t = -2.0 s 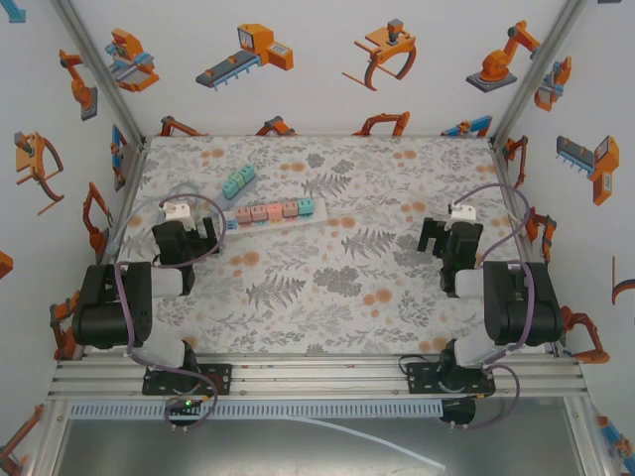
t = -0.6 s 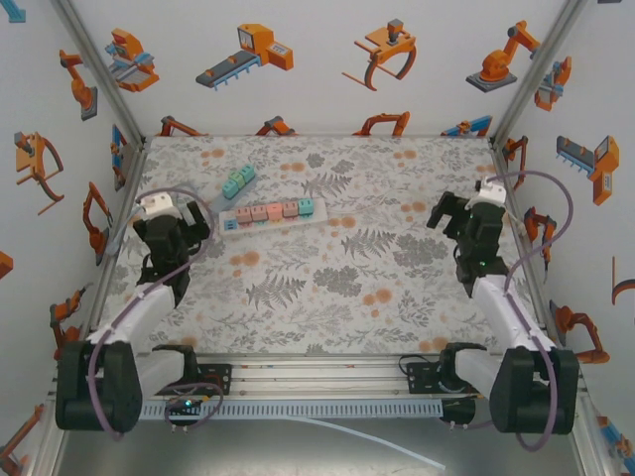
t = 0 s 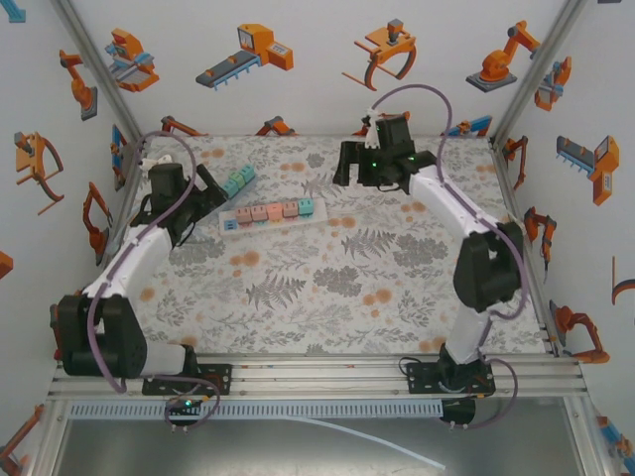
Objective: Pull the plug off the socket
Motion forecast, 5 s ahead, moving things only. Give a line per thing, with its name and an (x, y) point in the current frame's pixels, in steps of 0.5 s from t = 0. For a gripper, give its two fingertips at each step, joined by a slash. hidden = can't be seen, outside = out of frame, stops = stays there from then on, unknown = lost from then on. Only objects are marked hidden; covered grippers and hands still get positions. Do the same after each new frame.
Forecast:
white power strip: (273, 216) (273, 216) (274, 217) (288, 225) (313, 254) (323, 287) stops
teal plug: (306, 206) (306, 206) (307, 207) (321, 217) (347, 248) (360, 284) stops
brownish pink plug: (290, 209) (290, 209) (291, 210) (305, 219) (331, 248) (342, 283) stops
salmon plug: (275, 211) (275, 211) (276, 211) (290, 219) (315, 248) (326, 282) stops
dusty pink plug: (259, 213) (259, 213) (260, 213) (273, 221) (298, 248) (309, 281) stops
dusty pink plug: (243, 215) (243, 215) (244, 215) (257, 222) (282, 248) (291, 279) (292, 282) stops
robot's left gripper: (189, 200)/(215, 182) (202, 207)/(214, 198) (214, 213)/(223, 206) (228, 216)/(236, 210) (259, 248)/(268, 244) (258, 273)/(269, 269) (251, 262)/(264, 258) (240, 257)/(265, 253) (239, 260)/(267, 256) (242, 271)/(264, 264) (259, 276)/(271, 273)
robot's right gripper: (338, 162)/(365, 165) (326, 190)/(339, 195) (321, 189)/(331, 193) (334, 201)/(343, 205) (370, 238)/(379, 242) (377, 267)/(389, 273) (381, 239)/(400, 238) (350, 264)/(359, 241) (348, 289)/(349, 271) (344, 288)/(344, 277) (343, 287)/(343, 276)

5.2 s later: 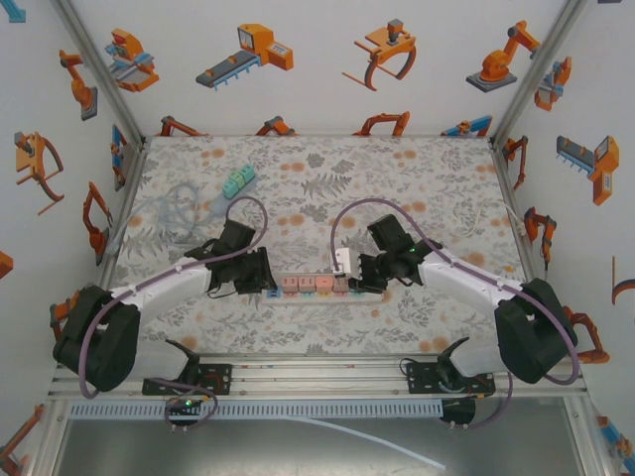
teal plug: (357, 285) (359, 276) (361, 268) (364, 277) (369, 293) (374, 309) (376, 313) stops
robot's left gripper: (261, 276)/(274, 273) (262, 273)/(276, 272) (260, 272)/(274, 271) (266, 244)/(286, 247) (289, 239)/(306, 257) (291, 241)/(309, 258) (289, 244)/(308, 260) (289, 243)/(308, 259) (265, 242)/(293, 252) (232, 242)/(264, 240) (235, 261)/(262, 258)
robot's right gripper: (344, 288)/(343, 277) (344, 288)/(344, 277) (345, 278)/(345, 266) (361, 239)/(370, 234) (384, 269)/(392, 271) (377, 291)/(385, 295) (375, 292)/(384, 297) (380, 292)/(394, 301) (384, 268)/(400, 270) (344, 271)/(353, 252) (331, 287)/(332, 266)

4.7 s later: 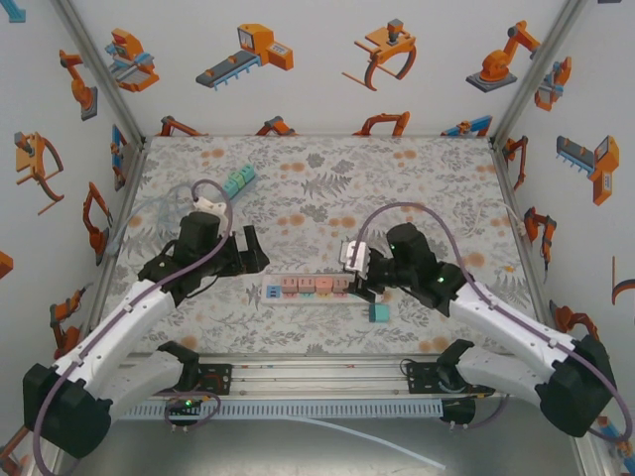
brownish pink plug: (340, 285) (340, 285) (340, 285) (340, 285) (340, 285) (343, 276) (346, 266) (354, 289) (351, 305) (350, 314) (350, 315)
robot's left gripper: (231, 248)/(263, 244) (241, 263)/(264, 260) (256, 271)/(274, 268) (261, 273)/(276, 271) (261, 272)/(276, 271) (254, 272)/(269, 270) (252, 257)/(271, 257) (272, 246)/(291, 256) (292, 258)/(310, 283) stops
robot's right gripper: (336, 283)/(340, 261) (329, 287)/(330, 268) (327, 288)/(328, 276) (328, 287)/(328, 276) (328, 287)/(328, 276) (328, 280)/(329, 268) (335, 247)/(342, 239) (359, 265)/(366, 267) (354, 291)/(362, 295) (351, 294)/(360, 298) (353, 297)/(363, 302)

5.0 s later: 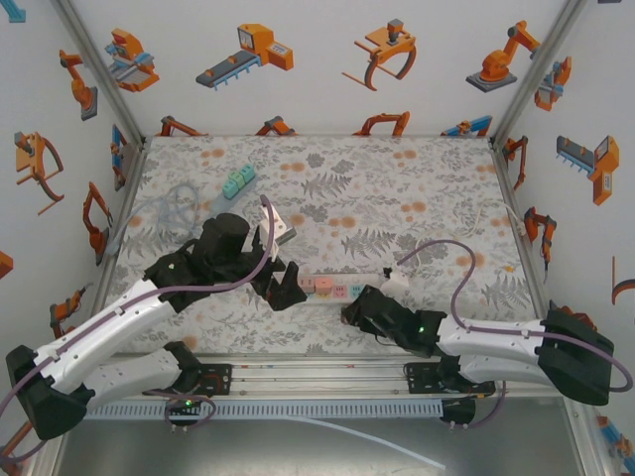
salmon plug: (323, 285) (323, 285) (323, 285) (323, 285) (323, 285) (323, 285) (323, 285) (323, 285) (323, 285) (323, 282) (321, 268)
robot's left gripper: (291, 256)/(310, 282) (289, 256)/(310, 282) (286, 255)/(308, 280) (264, 245)/(293, 263) (237, 249)/(269, 252) (236, 262)/(267, 260) (246, 270)/(268, 268) (250, 279)/(269, 276) (253, 279)/(270, 276) (252, 278)/(269, 275) (247, 278)/(266, 276)
robot's right gripper: (352, 297)/(363, 301) (361, 299)/(373, 304) (370, 290)/(383, 294) (371, 259)/(397, 251) (330, 279)/(340, 252) (314, 293)/(316, 270) (312, 288)/(312, 277) (312, 288)/(312, 277) (311, 287)/(311, 276) (310, 285)/(311, 274) (309, 275)/(310, 264)

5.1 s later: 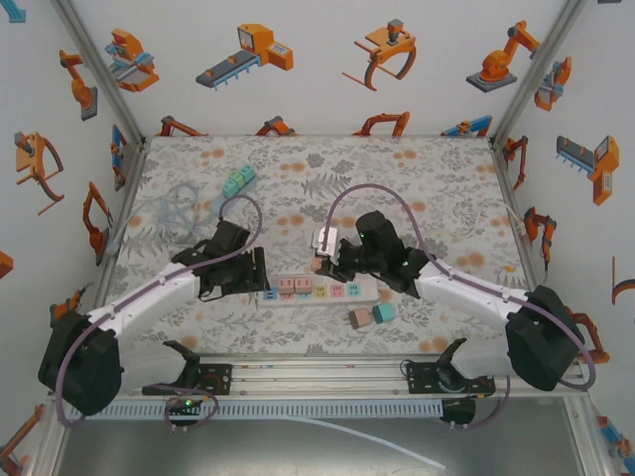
salmon plug: (320, 265) (330, 250) (331, 270) (329, 305) (329, 323) (330, 323) (334, 323) stops
robot's left gripper: (245, 274)/(265, 271) (253, 252)/(272, 256) (262, 254)/(277, 285) (263, 265)/(275, 304) (264, 266)/(276, 304) (263, 265)/(276, 302) (263, 264)/(276, 302) (263, 263)/(276, 301) (246, 246)/(274, 268) (231, 258)/(263, 259) (237, 271)/(263, 267)
robot's right gripper: (309, 265)/(311, 253) (326, 235)/(335, 230) (330, 267)/(339, 271) (329, 298)/(337, 303) (334, 305)/(341, 311) (335, 303)/(345, 313) (343, 305)/(357, 316) (347, 281)/(364, 285) (317, 284)/(328, 265) (300, 291)/(303, 271) (292, 290)/(293, 277)

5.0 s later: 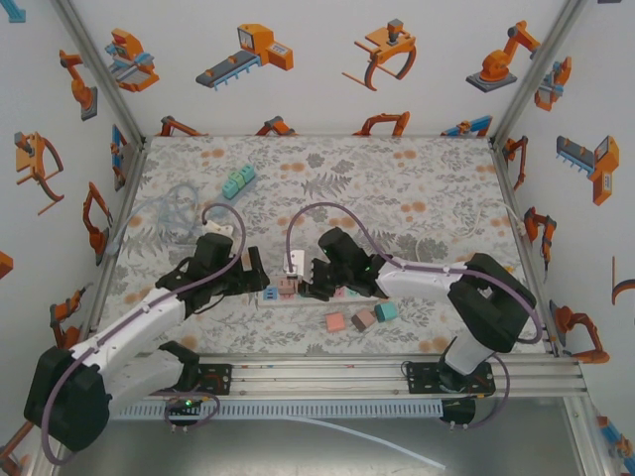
dusty pink plug: (303, 286) (303, 286) (303, 286) (303, 285) (305, 284) (308, 283) (308, 281) (315, 265) (351, 244) (380, 244) (402, 284)
robot's left gripper: (235, 269)/(263, 265) (246, 279)/(265, 275) (250, 279)/(267, 276) (252, 277)/(267, 274) (257, 276)/(273, 274) (261, 275)/(275, 274) (261, 274)/(275, 273) (252, 267)/(270, 266) (271, 237)/(290, 250) (295, 251)/(306, 289) (301, 257)/(307, 297)
robot's right gripper: (292, 290)/(293, 277) (292, 288)/(293, 277) (292, 288)/(293, 277) (292, 286)/(293, 275) (295, 285)/(296, 274) (296, 285)/(297, 274) (296, 283)/(297, 272) (297, 260)/(301, 249) (339, 222)/(348, 220) (398, 226)/(405, 230) (417, 270)/(422, 278)

